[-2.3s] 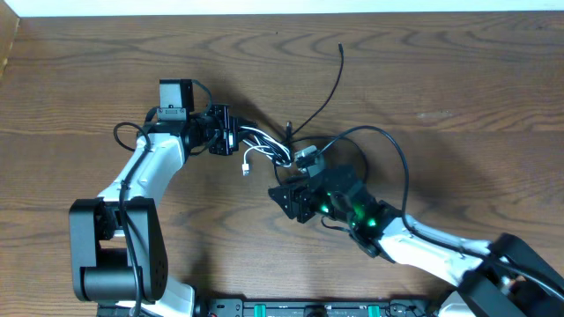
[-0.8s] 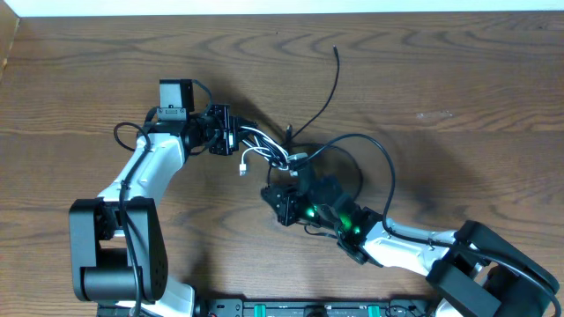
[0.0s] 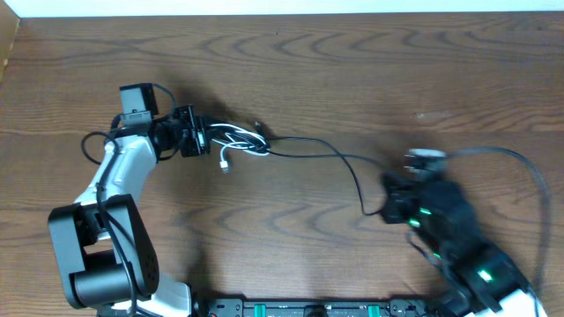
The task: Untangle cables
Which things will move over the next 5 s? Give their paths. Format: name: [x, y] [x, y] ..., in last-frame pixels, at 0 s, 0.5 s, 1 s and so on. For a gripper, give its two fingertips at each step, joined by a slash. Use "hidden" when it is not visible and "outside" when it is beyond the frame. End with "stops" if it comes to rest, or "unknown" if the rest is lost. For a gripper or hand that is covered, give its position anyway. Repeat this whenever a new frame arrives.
white cable: [238, 143] [237, 135] [250, 121] [267, 108] [289, 111] [295, 119] [309, 129] [312, 128] [318, 125] [330, 123] [331, 121]
black cable: [308, 158] [323, 162] [321, 158] [319, 152] [323, 147] [327, 152] [334, 157] [337, 165] [340, 170] [344, 172] [345, 172]
robot's left gripper: [223, 124]/[222, 123] [215, 123]/[215, 122] [223, 105]/[222, 104] [267, 87]/[267, 87] [289, 90]/[288, 90] [291, 92]/[290, 92] [314, 108]/[314, 108] [316, 90]/[316, 89] [312, 89]/[312, 87] [331, 94]/[332, 93] [332, 94]/[332, 93]
robot's right gripper: [386, 175]/[386, 175] [454, 190]/[454, 190] [402, 159]/[440, 169] [359, 164]/[389, 164] [344, 154]/[368, 152] [355, 150]/[361, 151] [346, 147]/[351, 147] [346, 160]/[353, 162] [342, 160]/[348, 168] [335, 153]/[340, 165] [338, 141]/[342, 157]

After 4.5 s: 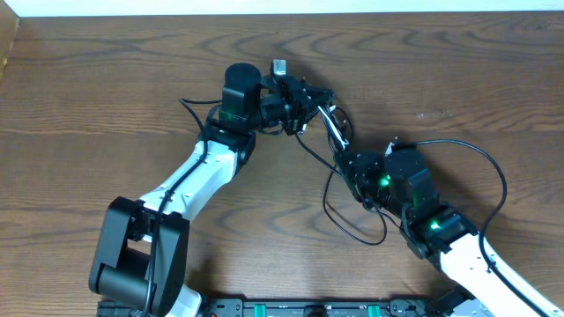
white cable: [330, 123] [330, 121] [336, 123] [287, 102] [238, 80] [247, 88] [273, 90] [318, 77] [335, 79] [344, 85] [353, 90]
black cable: [344, 172] [345, 172] [345, 172] [305, 131] [265, 91] [266, 93] [283, 104] [329, 102] [346, 105] [354, 109] [362, 114]
robot's left gripper: [331, 94]/[331, 93] [332, 94]/[333, 93] [335, 97]/[335, 96] [327, 88]/[327, 87] [225, 51]/[225, 50] [232, 61]/[232, 60] [270, 65]/[269, 64] [301, 43]/[300, 42] [347, 52]/[346, 51] stops
robot's right gripper: [336, 155]/[340, 167] [338, 141]/[341, 157] [348, 140]/[349, 144] [353, 165]/[353, 165] [446, 206]/[446, 206] [430, 169]/[439, 178] [379, 156]/[393, 164] [341, 190]/[355, 182] [312, 167]/[341, 150] [304, 125]/[336, 110] [285, 140]/[313, 122]

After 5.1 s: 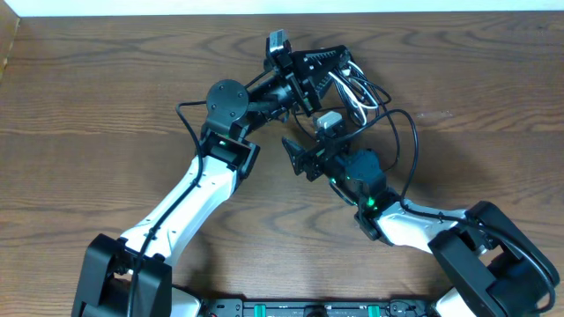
white cable: [355, 92] [370, 108] [278, 61] [228, 59] [210, 74] [213, 75] [192, 62] [235, 82] [234, 69] [233, 73] [236, 83]
black cable: [363, 114] [375, 120] [314, 85] [291, 82] [291, 91] [300, 92] [294, 93] [302, 105] [305, 95] [299, 100] [291, 112]
robot's left gripper: [346, 52]/[345, 51] [369, 67]/[368, 65] [248, 2]/[246, 0] [170, 23]/[169, 22] [186, 45]/[185, 44] [190, 48]/[190, 46] [166, 43]/[165, 41] [220, 71]/[220, 70] [208, 53]/[208, 51] [225, 51]/[225, 51] [229, 58]/[229, 58]
robot's right gripper: [284, 138]/[311, 121] [302, 123]/[304, 122] [313, 151]/[313, 151] [350, 144]/[350, 144] [426, 147]/[426, 147] [480, 167]/[482, 168] [407, 147]/[426, 151] [365, 159]/[381, 163] [340, 170]/[355, 158] [352, 128]/[366, 93] [342, 133]/[353, 130]

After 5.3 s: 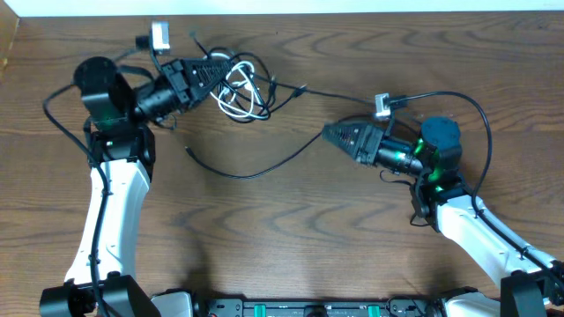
white cable: [238, 90] [232, 103] [245, 119] [269, 130] [298, 131] [317, 125] [313, 136] [316, 137] [322, 140] [335, 146] [318, 146]
black cable: [285, 119] [277, 127] [274, 131] [283, 138] [302, 143] [322, 140] [321, 145] [324, 146] [330, 147] [344, 151] [336, 155]
robot's left gripper: [228, 65]/[228, 65] [220, 81]/[221, 80] [241, 97]/[241, 97] [274, 109]/[274, 109] [284, 110]/[286, 109] [280, 107]/[285, 105] [289, 124]/[301, 123] [280, 125]/[296, 125] [276, 129]/[294, 129] [293, 147]/[311, 148] [269, 147]/[270, 147]
robot's right gripper: [325, 127]/[333, 136] [356, 95]/[353, 97] [323, 133]/[337, 119] [309, 151]/[322, 132] [322, 143]/[322, 143] [377, 125]/[377, 125] [346, 133]/[346, 133] [347, 138]/[347, 138] [350, 145]/[350, 145] [360, 140]/[360, 140] [373, 140]/[373, 140]

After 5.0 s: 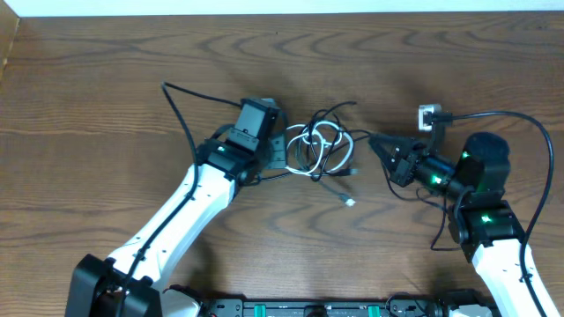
white cable: [319, 147] [304, 138] [304, 143] [301, 147] [286, 145] [271, 143] [278, 149] [285, 156] [288, 160] [285, 164] [301, 154]
black cable: [336, 154] [338, 161] [339, 162] [339, 163] [320, 171] [300, 179] [302, 185] [303, 192] [305, 193] [306, 194] [316, 192]
robot's left gripper: [273, 147]/[275, 147] [226, 128]/[228, 128] [223, 137]/[224, 136] [210, 138]/[211, 138] [204, 133]/[206, 132] [278, 110]/[279, 110] [297, 118]/[298, 118] [308, 127]/[308, 128] [312, 131]/[313, 131] stops
robot's right gripper: [371, 139]/[371, 139] [400, 149]/[400, 149] [399, 149]/[399, 149] [415, 151]/[415, 151] [407, 147]/[411, 149] [347, 169]/[356, 170] [336, 168]/[346, 169] [308, 165]/[320, 167] [293, 150]/[305, 159] [288, 152]/[296, 162] [304, 165]/[304, 165]

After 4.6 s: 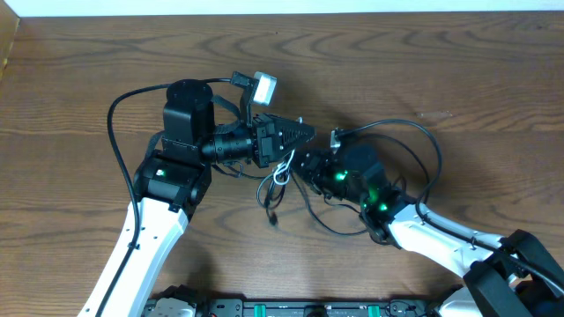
white cable: [285, 165] [305, 151] [324, 145] [342, 150] [349, 147] [350, 148] [343, 152] [337, 156] [315, 143] [293, 130] [294, 133]
black cable: [306, 194] [319, 192] [335, 192] [355, 195] [361, 197] [361, 193] [356, 187] [352, 180] [330, 168] [309, 156] [304, 156]
robot's left gripper: [312, 131]/[313, 131] [313, 133]/[314, 133] [283, 135]/[306, 136] [299, 161]/[320, 170] [314, 176]/[335, 188] [338, 181]/[339, 181] [300, 141]/[301, 141] [291, 129]/[292, 129] [233, 99]/[235, 98] [274, 111]/[275, 111] [295, 123]/[295, 123]
robot's right gripper: [286, 157]/[292, 164] [308, 163]/[308, 163] [336, 145]/[336, 145] [343, 145]/[343, 145] [349, 143]/[349, 143] [352, 141]/[352, 141] [365, 151]/[365, 151] [395, 183]/[395, 183] [450, 211]/[453, 214] [373, 157]/[388, 162] [328, 161]/[348, 148]

